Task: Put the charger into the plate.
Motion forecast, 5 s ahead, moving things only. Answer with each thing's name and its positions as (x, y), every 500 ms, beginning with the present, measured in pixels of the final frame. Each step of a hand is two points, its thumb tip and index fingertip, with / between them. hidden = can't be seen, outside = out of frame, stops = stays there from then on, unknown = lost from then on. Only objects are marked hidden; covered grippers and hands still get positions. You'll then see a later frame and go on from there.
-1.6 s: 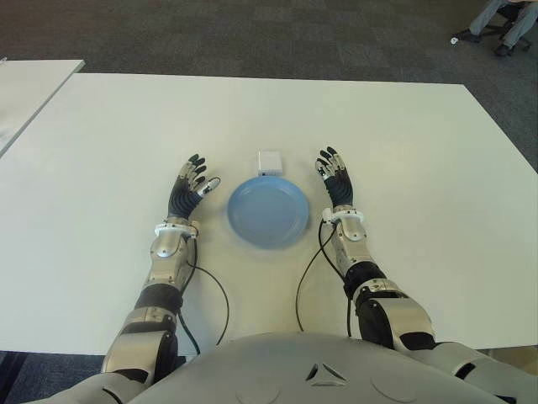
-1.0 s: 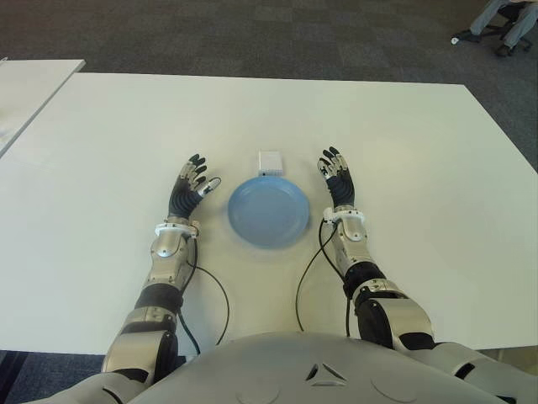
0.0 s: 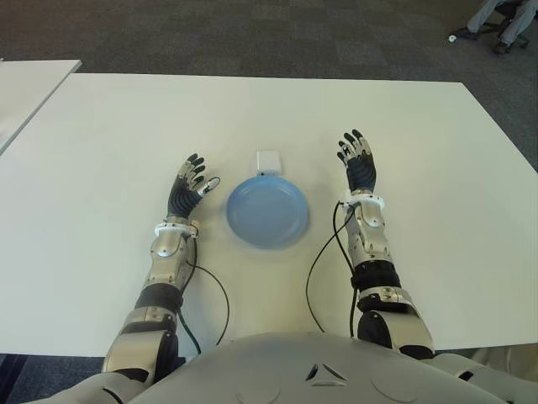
blue plate: (268, 212) (268, 212) (268, 212) (268, 212) (268, 212) (268, 212) (268, 213) (268, 214) (267, 215) (264, 222) (263, 222)
left robot hand: (219, 178)/(196, 155) (220, 177)/(197, 154) (221, 176)/(198, 152) (222, 175)/(200, 151) (224, 177)/(201, 152) (226, 178)/(203, 152) stops
right robot hand: (341, 145)/(353, 130) (328, 110)/(345, 89) (315, 75)/(336, 48) (299, 92)/(316, 59) (287, 152)/(292, 116) (284, 157)/(288, 123) (281, 162)/(281, 129) (279, 169)/(271, 137) (277, 175)/(261, 145) (272, 180)/(261, 150) (272, 181)/(261, 152)

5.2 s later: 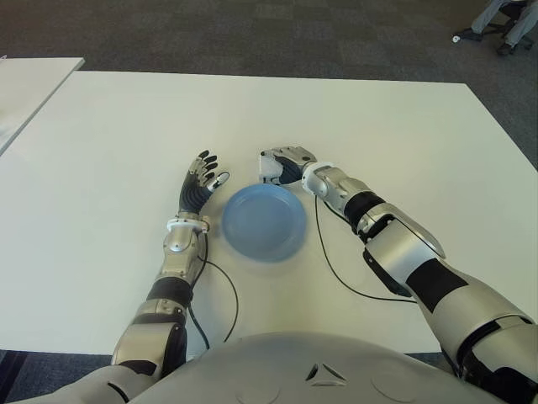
white charger: (272, 168) (273, 169) (276, 170) (287, 170) (305, 171) (319, 171) (329, 172) (336, 175) (339, 176) stops
right robot hand: (272, 181)/(261, 153) (273, 182)/(264, 154) (278, 183)/(266, 153) (290, 183)/(277, 154) (310, 183)/(293, 155) (325, 183)/(306, 156) (337, 183)/(315, 157) (345, 185)/(321, 158) (347, 186)/(324, 160) (342, 191)/(326, 157) (332, 182)/(324, 146)

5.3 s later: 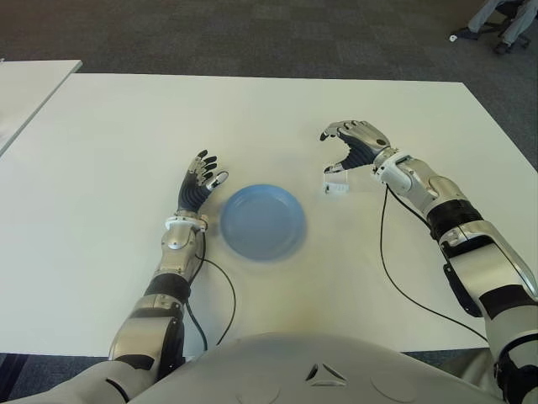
right robot hand: (325, 172)/(321, 139) (317, 165)/(315, 133) (312, 168)/(311, 136) (319, 176)/(314, 141) (333, 183)/(322, 142) (335, 185)/(328, 150) (336, 187)/(333, 159) (336, 183)/(335, 157) (333, 174)/(337, 149) (329, 168)/(335, 143) (328, 166)/(335, 142)

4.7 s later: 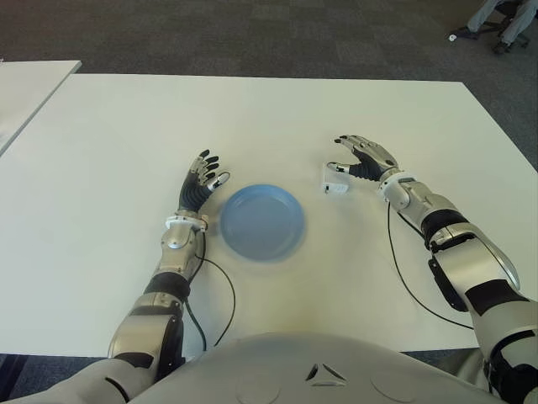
left robot hand: (229, 173)/(208, 151) (229, 174)/(208, 151) (228, 174)/(209, 151) (227, 176)/(208, 152) (224, 177)/(207, 153) (216, 181)/(202, 156) (210, 183)/(199, 158) (208, 183)/(198, 160) (207, 182)/(201, 162) (206, 181)/(204, 165) (206, 180)/(206, 167)
right robot hand: (328, 165)/(335, 141) (328, 166)/(335, 142) (327, 170)/(334, 147) (329, 181)/(335, 156) (329, 190)/(335, 163) (325, 192)/(332, 164) (322, 192)/(330, 164) (321, 192)/(328, 164) (325, 194)/(331, 165) (328, 196)/(333, 166) (330, 197)/(335, 166)

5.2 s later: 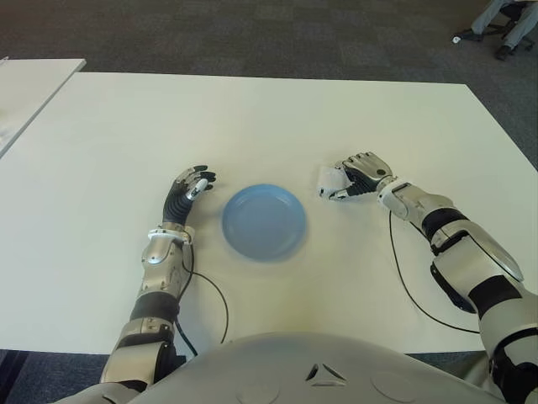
white charger: (331, 183) (331, 183) (333, 183) (332, 170) (318, 140) (292, 152) (277, 166) (275, 176) (272, 185) (271, 195) (273, 207)
left robot hand: (207, 180)/(207, 167) (204, 178)/(207, 167) (205, 177)/(208, 167) (208, 176)/(210, 166) (209, 173)/(207, 160) (212, 171)/(200, 153) (215, 170)/(199, 150) (216, 169)/(199, 149) stops
right robot hand: (330, 198)/(336, 166) (330, 199)/(336, 166) (332, 199)/(337, 166) (336, 186)/(335, 149) (317, 159)/(321, 116) (291, 173)/(293, 127) (278, 185)/(277, 141) (276, 195)/(274, 150) (274, 204)/(271, 160) (274, 214)/(269, 171) (274, 213)/(264, 170)

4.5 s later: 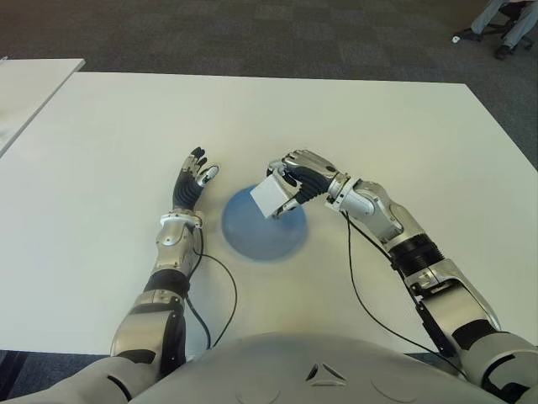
white charger: (272, 196) (273, 207) (274, 218) stops
right robot hand: (274, 215)/(269, 173) (274, 213)/(264, 170) (275, 211)/(259, 167) (271, 199)/(257, 152) (267, 160)/(269, 110) (267, 111)/(294, 58) (279, 127)/(310, 74) (276, 152)/(304, 105) (283, 162)/(308, 121) (291, 167)/(316, 132) (303, 166)/(327, 138)

